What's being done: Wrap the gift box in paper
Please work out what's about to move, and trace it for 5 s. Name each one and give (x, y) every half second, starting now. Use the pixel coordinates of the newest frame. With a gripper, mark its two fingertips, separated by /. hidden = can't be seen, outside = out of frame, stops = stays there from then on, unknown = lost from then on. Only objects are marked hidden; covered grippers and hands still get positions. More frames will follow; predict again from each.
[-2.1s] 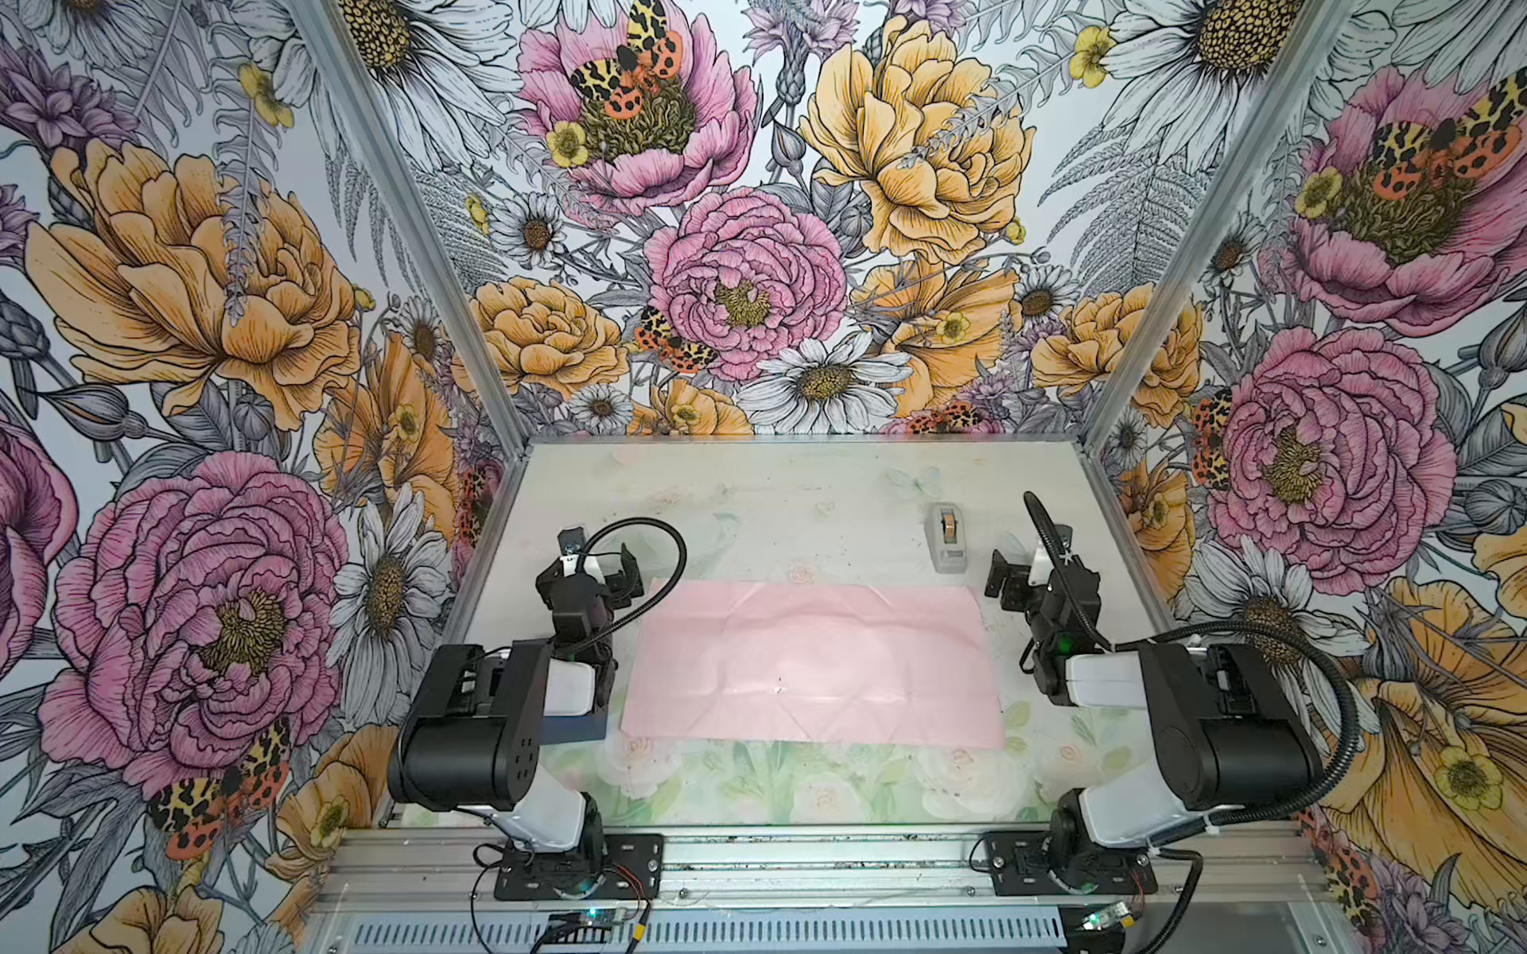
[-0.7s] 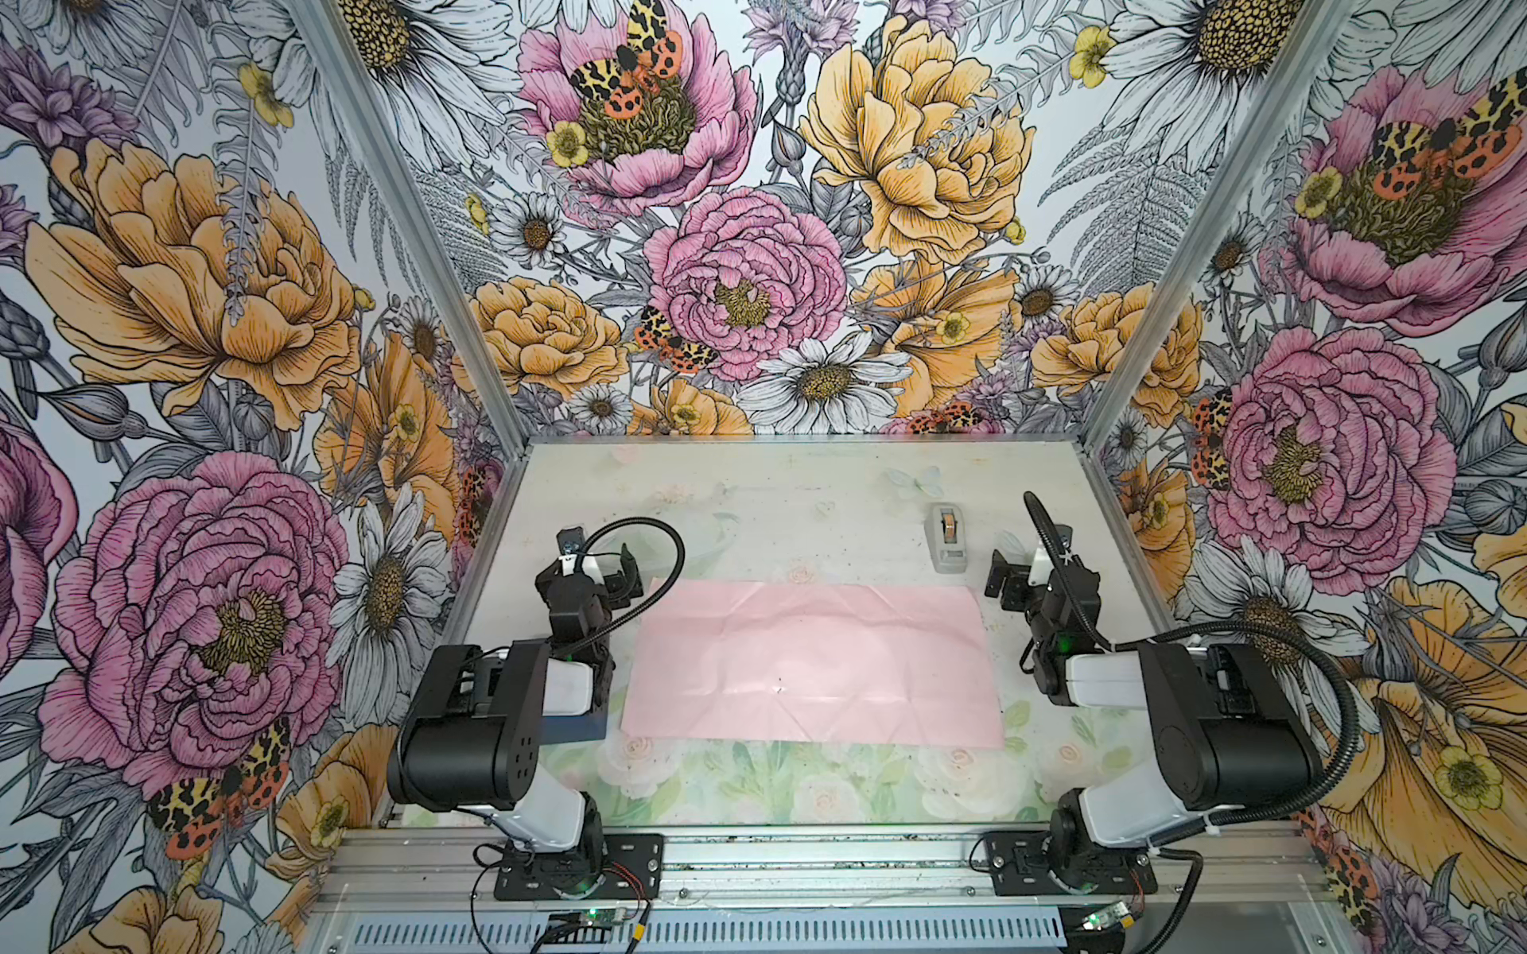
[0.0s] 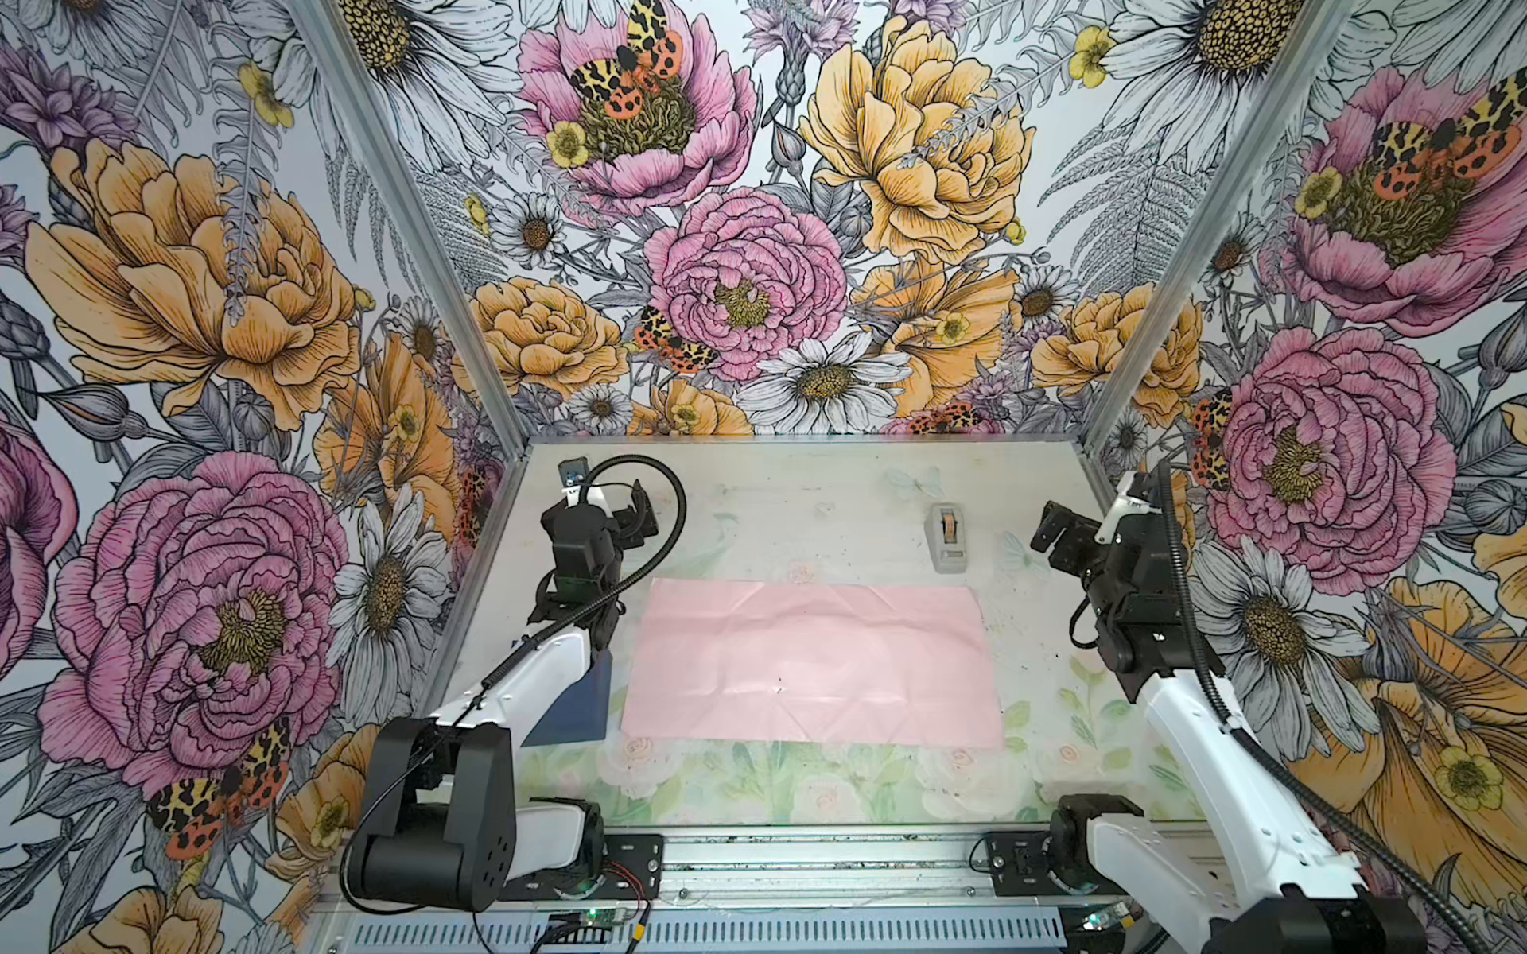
dark blue gift box: (563, 687) (563, 687) (563, 687) (563, 687) (563, 687) (563, 687) (564, 686) (571, 675) (592, 646) stops
robot's left gripper: (574, 497)/(636, 485) (597, 540)/(652, 519) (572, 566)/(621, 533) (542, 610)/(589, 568) (487, 658)/(526, 607) (484, 689)/(519, 632) (497, 700)/(521, 649) (508, 692)/(528, 646) (536, 643)/(559, 600) (493, 664)/(525, 618) (492, 606)/(537, 578)
robot's right gripper: (1047, 506)/(1112, 530) (964, 632)/(1015, 665) (944, 619)/(989, 653) (938, 595)/(984, 626) (710, 590)/(761, 596) (617, 630)/(664, 629) (579, 649)/(621, 648) (575, 637)/(611, 638) (609, 578)/(643, 583) (614, 591)/(652, 595) (605, 615)/(643, 616)

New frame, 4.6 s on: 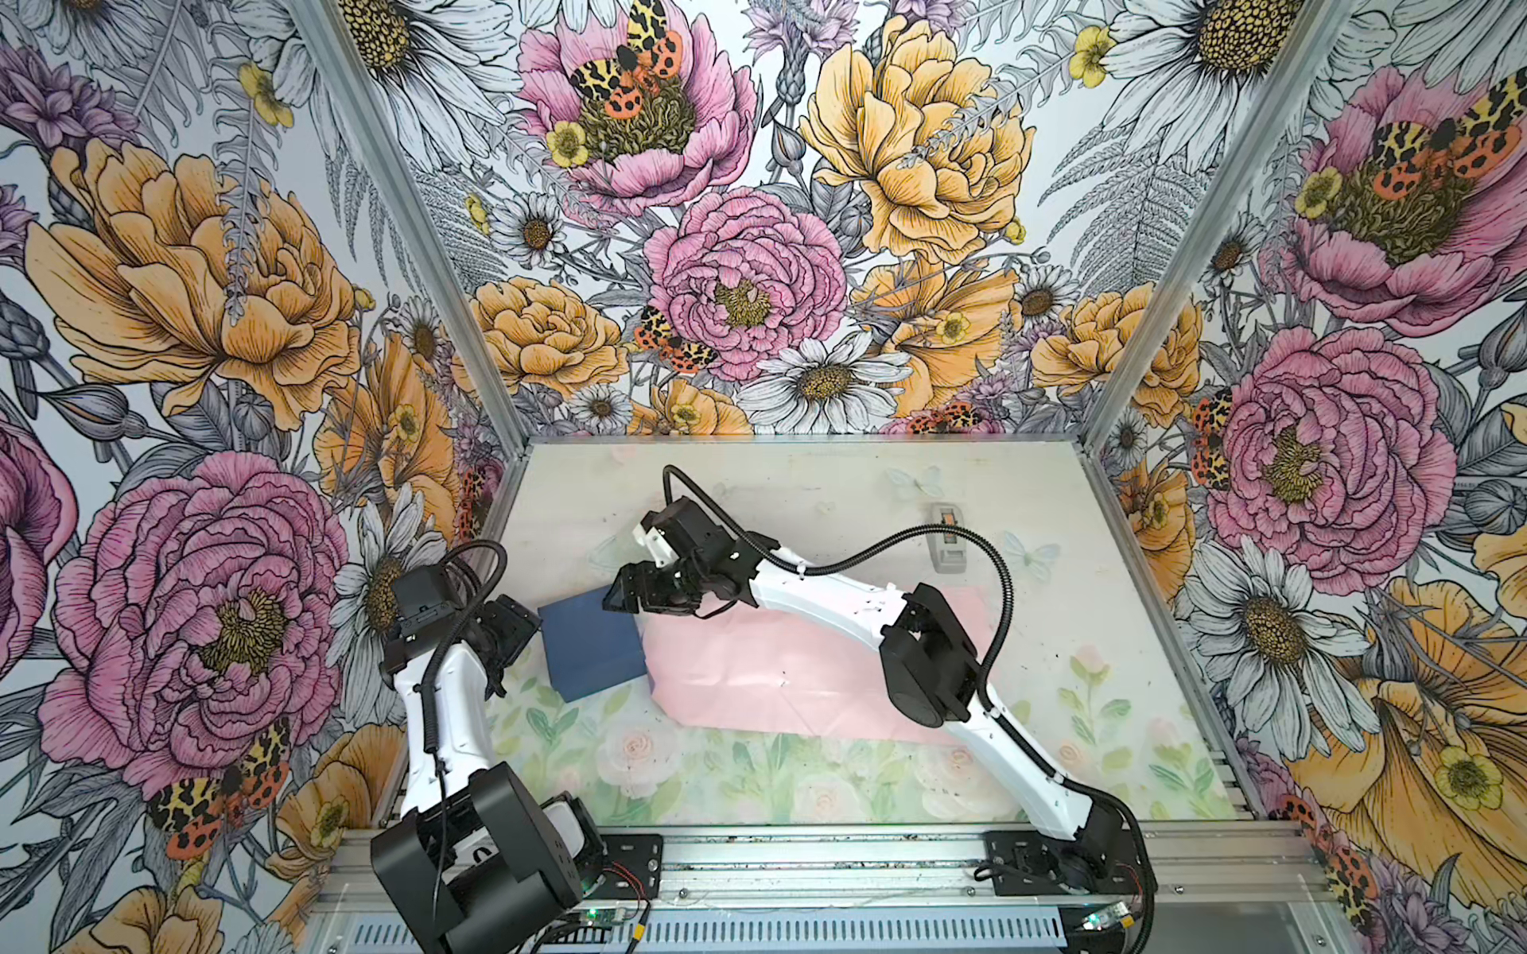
dark blue gift box: (592, 644) (592, 644) (592, 643) (591, 640) (588, 628) (604, 613) (668, 622) (780, 637) (821, 644) stops
robot's left gripper: (498, 666)/(530, 621) (507, 616)/(552, 593) (530, 649)/(571, 629) (544, 641)/(565, 628) (536, 617)/(552, 608) (550, 601)/(565, 592) (630, 595)/(645, 588) (745, 608)/(760, 604) (759, 603)/(794, 593) (776, 615)/(803, 605) (788, 622)/(811, 612)
robot's right gripper: (608, 599)/(646, 602) (607, 614)/(644, 615) (604, 621)/(638, 620) (602, 618)/(630, 619) (596, 616)/(622, 614) (611, 593)/(639, 590) (686, 620)/(717, 618) (788, 626)/(818, 629) (853, 610)/(894, 620) (844, 636)/(878, 645) (843, 623)/(872, 632)

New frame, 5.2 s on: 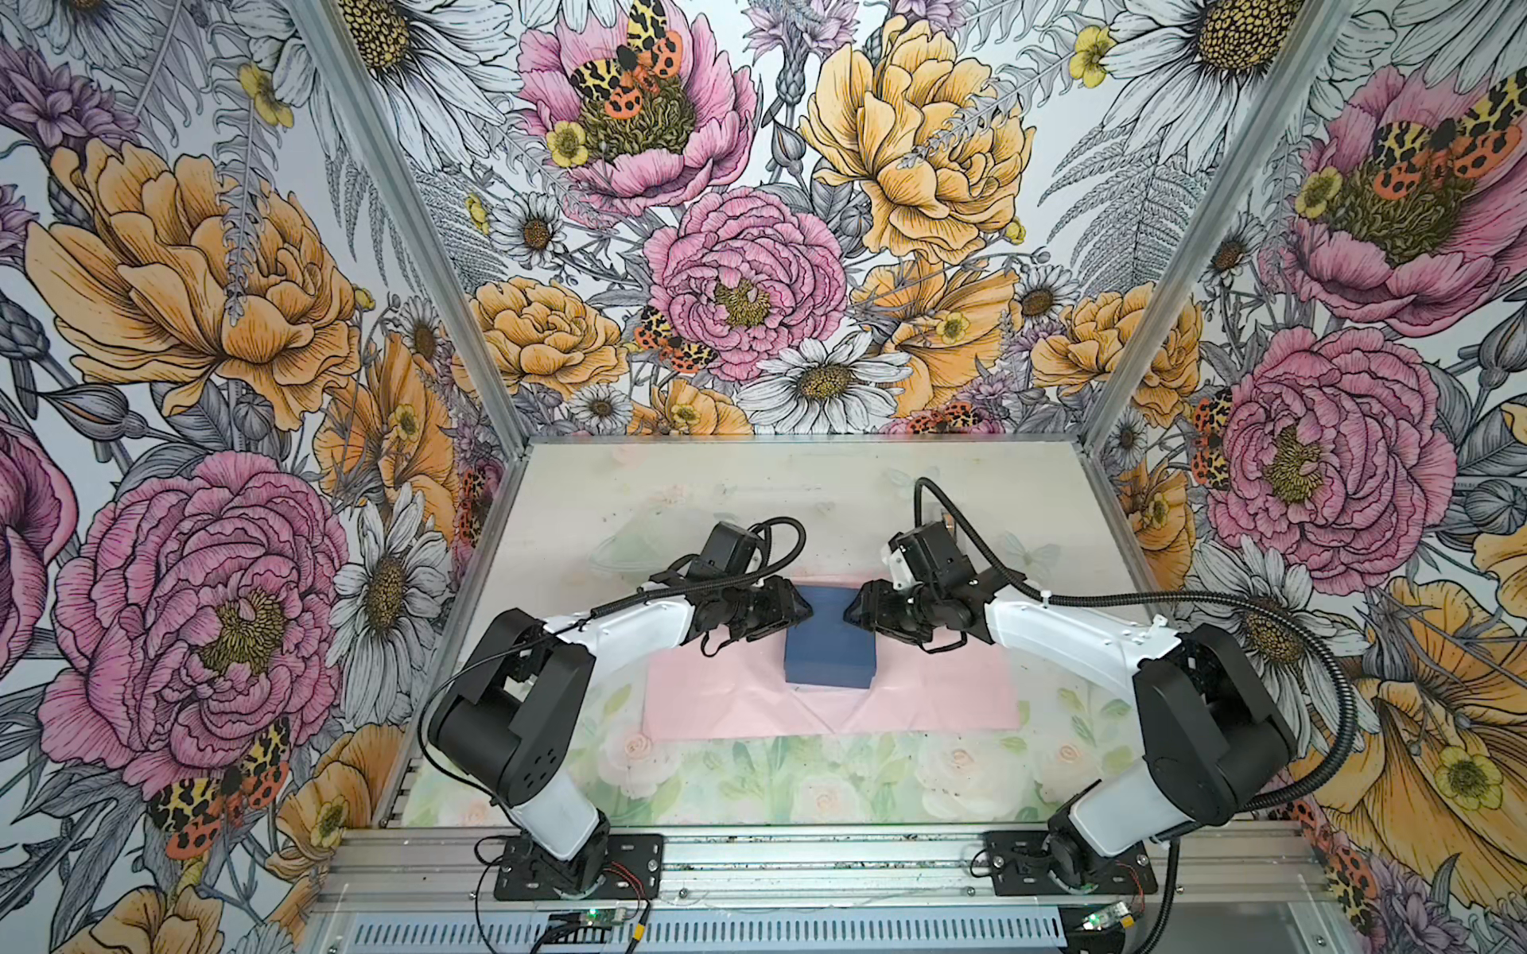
robot's left gripper: (789, 622)/(812, 613) (794, 625)/(817, 616) (791, 633)/(814, 624) (791, 638)/(811, 630) (788, 650)/(808, 641) (775, 643)/(803, 632) (729, 627)/(755, 612) (754, 612)/(781, 601) (788, 585)/(815, 578) (890, 610)/(920, 615) (893, 648)/(922, 657)
robot's right gripper: (845, 617)/(873, 626) (849, 609)/(877, 618) (849, 616)/(874, 625) (849, 618)/(871, 626) (846, 622)/(867, 629) (870, 610)/(901, 623) (988, 628)/(1027, 658) (973, 653)/(1011, 683) (953, 652)/(991, 680) (1001, 636)/(1040, 669) (1001, 637)/(1041, 669)

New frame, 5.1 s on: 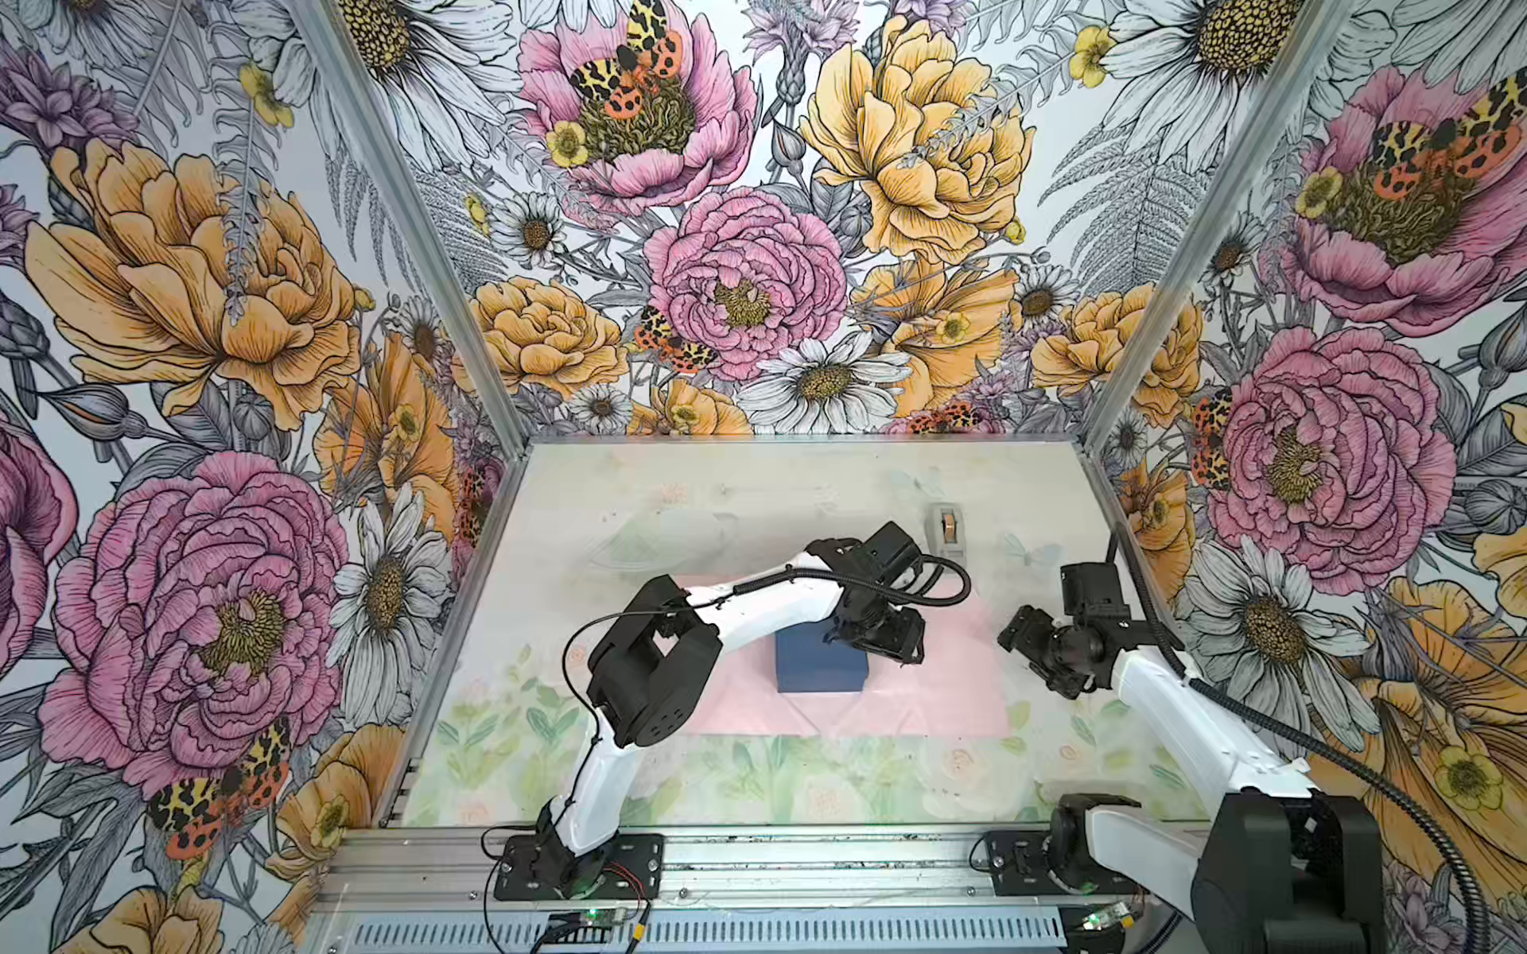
dark blue gift box: (821, 642) (787, 637) stops
pink and purple wrapping paper: (821, 656) (790, 653) stops
robot's left gripper: (891, 650)/(920, 659) (858, 641)/(889, 651) (761, 596)/(796, 591) (736, 635)/(769, 622) (742, 637)/(774, 624) (745, 636)/(776, 624) (765, 608)/(797, 601) (773, 635)/(806, 630) stops
robot's right gripper: (1001, 637)/(1041, 669) (973, 647)/(1011, 676) (938, 655)/(978, 678) (879, 657)/(916, 671) (879, 660)/(914, 674) (878, 659)/(914, 673) (930, 658)/(968, 684) (944, 723)/(986, 755) (911, 679)/(939, 710) (929, 649)/(950, 673) (936, 682)/(946, 692)

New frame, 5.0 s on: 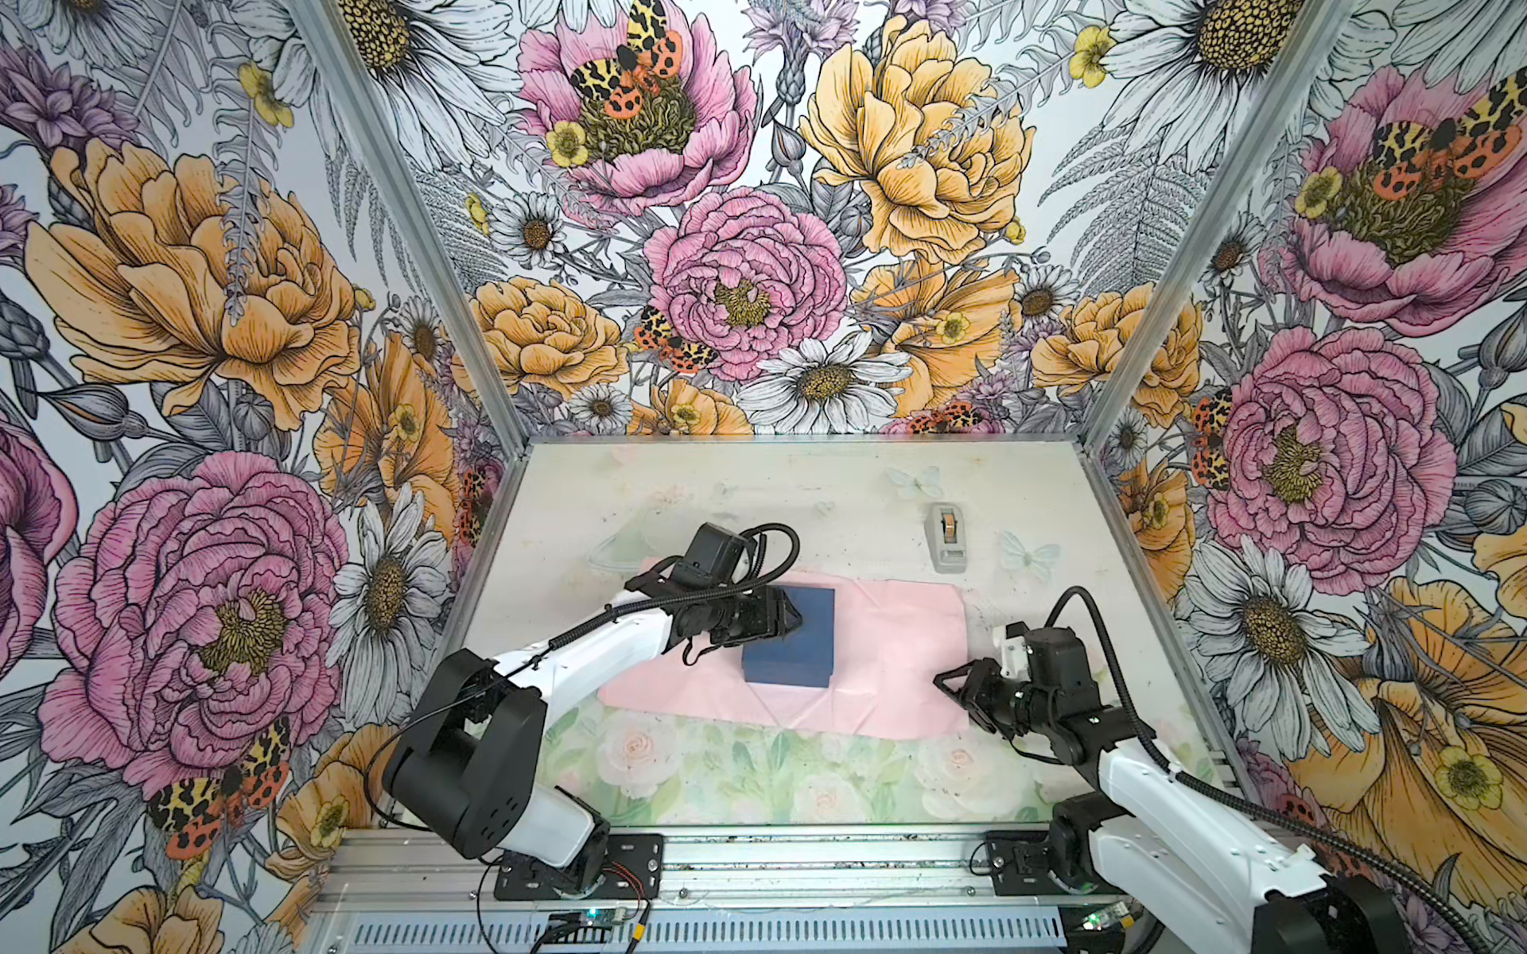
pink and purple wrapping paper: (790, 651) (785, 643) (756, 639) (739, 639) (733, 635) (727, 636) (725, 639) (725, 639) (731, 637) (759, 632) (761, 632)
robot's left gripper: (768, 627)/(799, 621) (772, 604)/(803, 597) (798, 571)/(827, 565) (809, 573)/(834, 567) (795, 573)/(795, 573) (764, 591)/(765, 591) (751, 607)/(751, 606) (723, 623)/(758, 613) (750, 629)/(766, 622) (778, 621)/(789, 616) (774, 623)/(791, 616)
robot's right gripper: (935, 680)/(947, 692) (915, 642)/(915, 642) (841, 636)/(842, 635) (807, 632)/(807, 632) (797, 629)/(815, 618) (824, 610)/(855, 610) (806, 616)/(839, 618) (805, 624)/(838, 625) (807, 623)/(840, 626) (847, 604)/(893, 613) (842, 616)/(878, 623)

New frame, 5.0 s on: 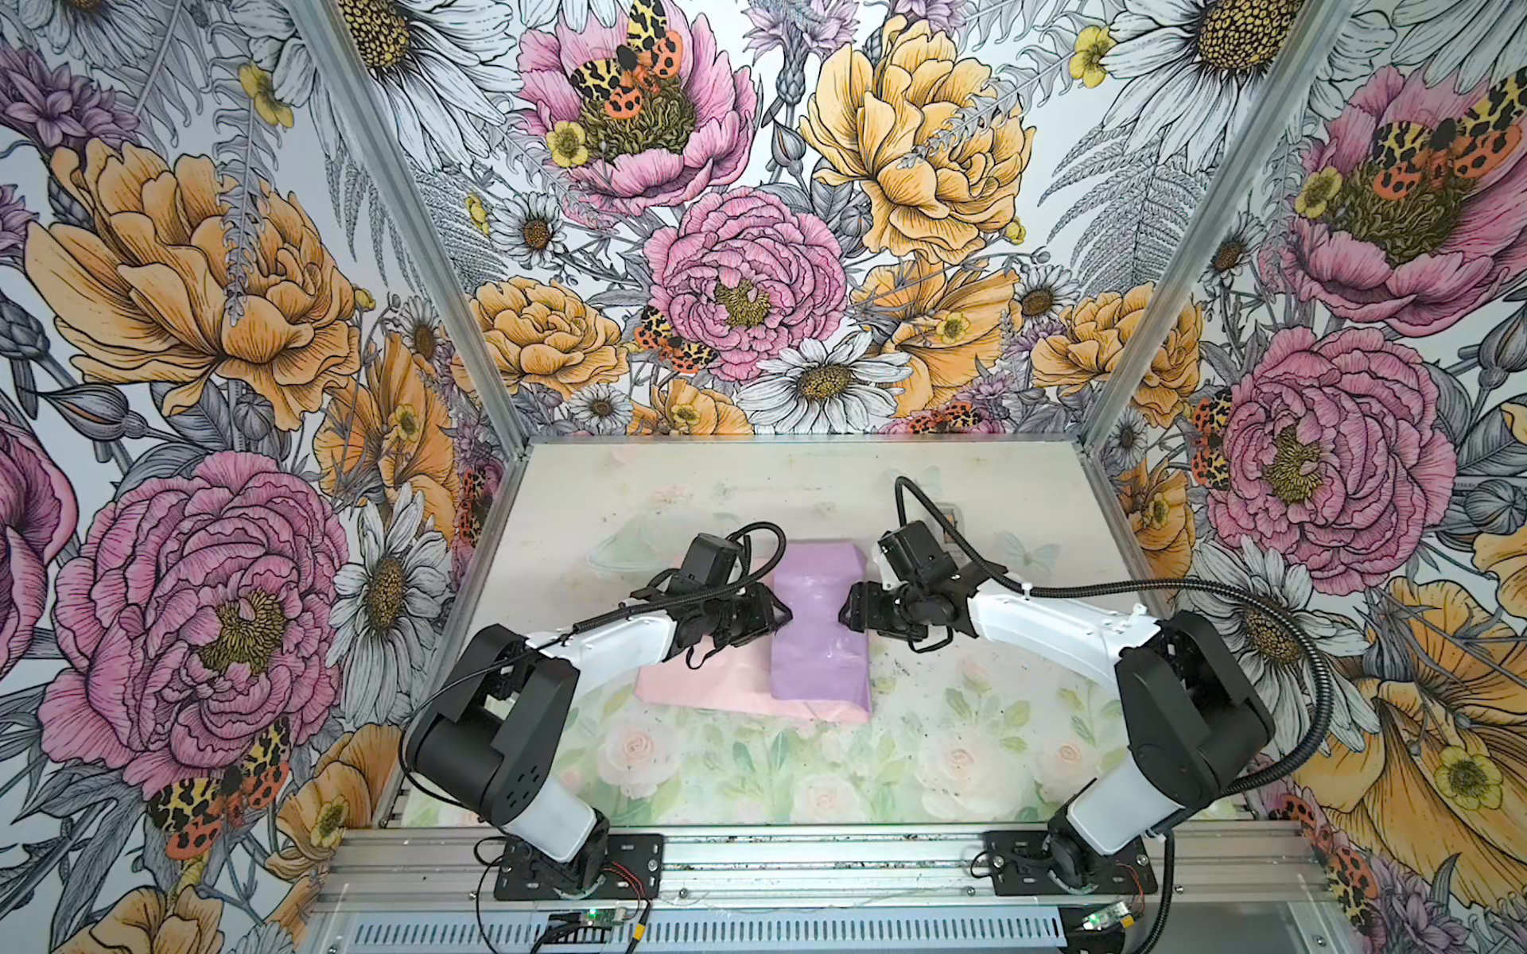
pink and purple wrapping paper: (761, 632) (761, 632) (763, 632) (763, 632) (763, 632) (771, 632) (790, 628) (809, 625) stops
robot's left gripper: (774, 623)/(791, 616) (673, 623)/(707, 597) (611, 704)/(636, 674) (633, 703)/(646, 687) (644, 688)/(644, 688) (683, 641)/(684, 641) (753, 612)/(753, 612) (815, 643)/(815, 643) (832, 661)/(832, 661) (832, 667)/(832, 667) (842, 676)/(842, 676)

